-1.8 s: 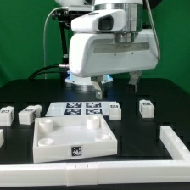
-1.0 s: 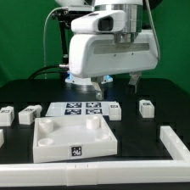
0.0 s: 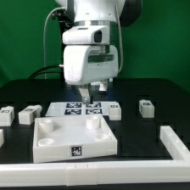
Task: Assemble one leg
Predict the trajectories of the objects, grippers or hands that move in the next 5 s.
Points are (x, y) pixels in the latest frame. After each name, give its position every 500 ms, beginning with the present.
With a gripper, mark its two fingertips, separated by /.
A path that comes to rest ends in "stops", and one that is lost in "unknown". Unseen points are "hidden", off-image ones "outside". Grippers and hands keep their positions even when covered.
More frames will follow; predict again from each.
white square tabletop: (74, 138) (74, 138) (74, 138) (74, 139) (73, 140) (72, 138) (84, 139) (106, 139) (123, 138) (123, 140) (122, 141)
robot gripper: (87, 104)/(102, 98) (80, 114)/(81, 106) (78, 122)/(80, 113) (77, 129)/(78, 120) (76, 127)/(77, 124) (77, 127)/(77, 124) (89, 128)/(90, 124) (111, 129)/(111, 126) (130, 129)/(130, 126) (130, 131)/(129, 125) (130, 132)/(128, 123)

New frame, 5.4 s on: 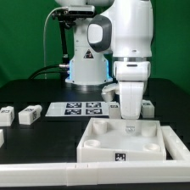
white table leg: (147, 109) (147, 109) (147, 109) (147, 109) (147, 109) (147, 109) (147, 109) (146, 109) (146, 109) (146, 109) (142, 109)
robot gripper: (130, 133)/(128, 122) (128, 124)/(132, 115) (126, 114)/(141, 107) (127, 106)/(153, 102) (129, 104)/(161, 102) (129, 102)/(161, 101) (127, 103)/(157, 102) (130, 105)/(160, 105) (130, 108)/(160, 109) (126, 111)/(156, 112) (133, 111)/(149, 112)

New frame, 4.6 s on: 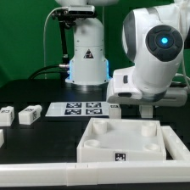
white square tabletop: (122, 142) (122, 142) (122, 142) (122, 142) (122, 142) (122, 142) (122, 142) (122, 142) (122, 142) (121, 142) (118, 141)
white table leg: (146, 109) (141, 109) (142, 102) (150, 97) (147, 92) (146, 88) (152, 94) (152, 110) (151, 117) (150, 121) (149, 125)
robot gripper: (126, 111)/(156, 112) (135, 111)/(148, 112) (135, 102)/(149, 102) (142, 97)/(158, 97) (139, 90)/(155, 90) (138, 85)/(155, 84) (143, 89)/(161, 87) (142, 107)/(161, 105) (141, 114)/(159, 113) (140, 117)/(158, 117) (139, 121)/(158, 120)

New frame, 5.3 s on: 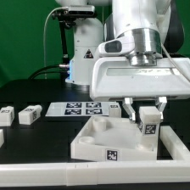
white table leg: (148, 128) (146, 127) (135, 126) (135, 126) (135, 126) (136, 127) (138, 127) (139, 127) (141, 127) (147, 127) (150, 129)
robot gripper: (139, 123)/(158, 122) (132, 123)/(157, 122) (125, 123)/(160, 123) (123, 122)/(159, 121) (118, 119)/(153, 117) (125, 121)/(157, 117) (129, 123)/(151, 120) (130, 125)/(148, 122) (132, 124)/(149, 124) (138, 121)/(153, 127) (140, 117)/(158, 130)

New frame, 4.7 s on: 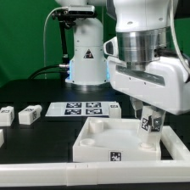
white square tabletop: (118, 142) (118, 142) (118, 142) (118, 142) (118, 142) (120, 143) (123, 143) stops
white table leg: (150, 127) (150, 130) (150, 130) (148, 130) (147, 130) (149, 131) (151, 131) stops
robot gripper: (142, 119)/(155, 128) (139, 116)/(161, 132) (131, 122)/(170, 129) (136, 125)/(162, 127) (139, 126)/(157, 127) (141, 125)/(157, 130) (143, 124)/(160, 132) (139, 125)/(167, 131) (135, 125)/(175, 130) (139, 128)/(167, 128) (142, 128)/(161, 129)

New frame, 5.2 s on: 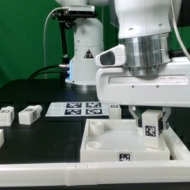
white square tabletop: (125, 143) (131, 144) stops
white table leg: (152, 132) (159, 132) (162, 132) (162, 132) (162, 132) (159, 132) (160, 132) (160, 132) (162, 133) (163, 133) (163, 133)
robot gripper: (142, 127)/(161, 130) (153, 125)/(163, 133) (149, 124)/(167, 136) (145, 126)/(183, 133) (139, 130)/(179, 129) (144, 130)/(170, 129) (149, 127)/(168, 132) (150, 127)/(172, 132) (149, 127)/(181, 130) (148, 127)/(188, 128) (154, 129)/(177, 127)

